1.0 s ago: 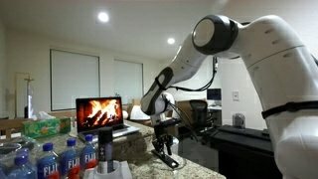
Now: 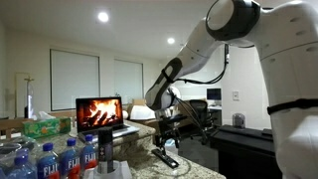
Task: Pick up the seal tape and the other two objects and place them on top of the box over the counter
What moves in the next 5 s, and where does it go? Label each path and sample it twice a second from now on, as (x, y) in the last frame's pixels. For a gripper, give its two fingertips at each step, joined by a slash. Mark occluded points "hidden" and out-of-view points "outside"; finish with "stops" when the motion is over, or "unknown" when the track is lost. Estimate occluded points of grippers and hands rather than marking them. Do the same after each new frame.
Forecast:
black remote control: (165, 159) (165, 159) (165, 159) (165, 159) (164, 158) (166, 143) (169, 128) (157, 122) (143, 118) (129, 114) (114, 117)
gripper: (177, 149)/(165, 155) (174, 150)/(161, 156) (171, 155)/(161, 160) (166, 156)/(161, 159) (165, 156)/(159, 159) (164, 149)/(159, 152) (169, 129)/(166, 131) (168, 108)/(165, 110) (153, 103)/(151, 106) (133, 111)/(131, 114) (117, 116)/(115, 119)

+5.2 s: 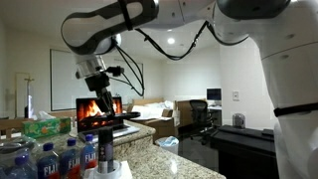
black remote control: (110, 118) (108, 121) (105, 125) (104, 126) stops
gripper: (114, 116)/(112, 119) (111, 118)/(109, 122) (110, 124)/(107, 127) (109, 124)/(106, 127) (107, 124)/(104, 127) (108, 123)/(105, 126) (107, 125)/(104, 128) (106, 125)/(103, 128) (107, 124)/(103, 128) (108, 122)/(100, 128) (109, 114)/(100, 119)

